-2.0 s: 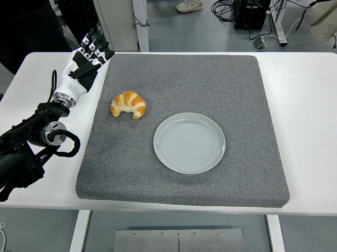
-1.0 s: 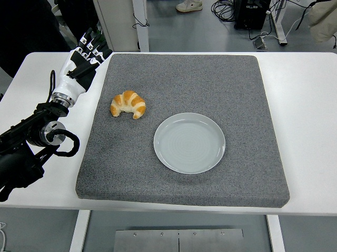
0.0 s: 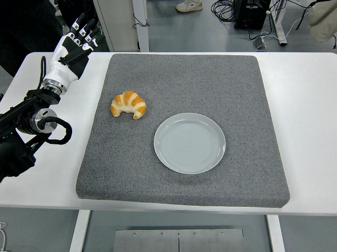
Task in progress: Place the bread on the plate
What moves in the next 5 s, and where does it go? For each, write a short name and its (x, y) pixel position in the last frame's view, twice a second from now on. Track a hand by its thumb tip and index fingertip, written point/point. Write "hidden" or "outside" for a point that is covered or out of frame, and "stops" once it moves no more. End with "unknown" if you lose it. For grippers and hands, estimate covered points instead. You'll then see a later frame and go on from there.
croissant: (128, 104) (128, 104) (128, 104) (128, 104) (128, 104) (128, 104) (128, 104) (129, 104) (130, 103) (129, 99) (129, 91)
black and white robot hand: (104, 36)/(83, 14) (111, 28)/(87, 4) (126, 51)/(118, 11) (124, 93)/(141, 46) (120, 111)/(137, 70) (130, 111)/(145, 71) (134, 115)/(146, 77) (135, 115)/(147, 79) (136, 114)/(148, 83) (136, 109)/(145, 88) (135, 100)/(144, 84)

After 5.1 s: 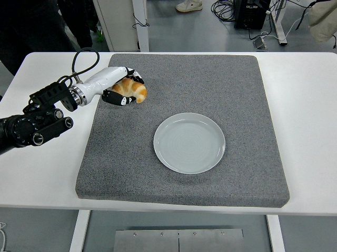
croissant: (129, 90) (109, 33) (144, 26) (197, 66) (193, 109) (187, 131) (183, 136) (186, 136) (189, 138) stops
black and white robot hand: (135, 99)/(144, 83) (118, 44)/(126, 26) (152, 37)/(163, 18) (202, 78)/(220, 61) (197, 119)/(214, 105) (191, 140)/(207, 127) (188, 146)/(202, 133) (191, 145)/(205, 132) (192, 149)/(210, 128) (191, 152)/(213, 116) (192, 139)/(208, 92)

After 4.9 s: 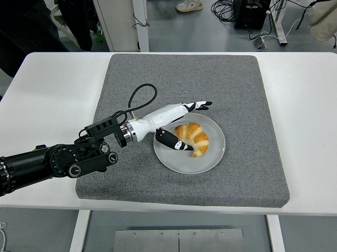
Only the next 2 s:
black and white robot hand: (193, 149)/(212, 103) (189, 105)/(192, 53) (168, 68)/(154, 24) (127, 47)/(110, 23) (113, 52)/(96, 31)

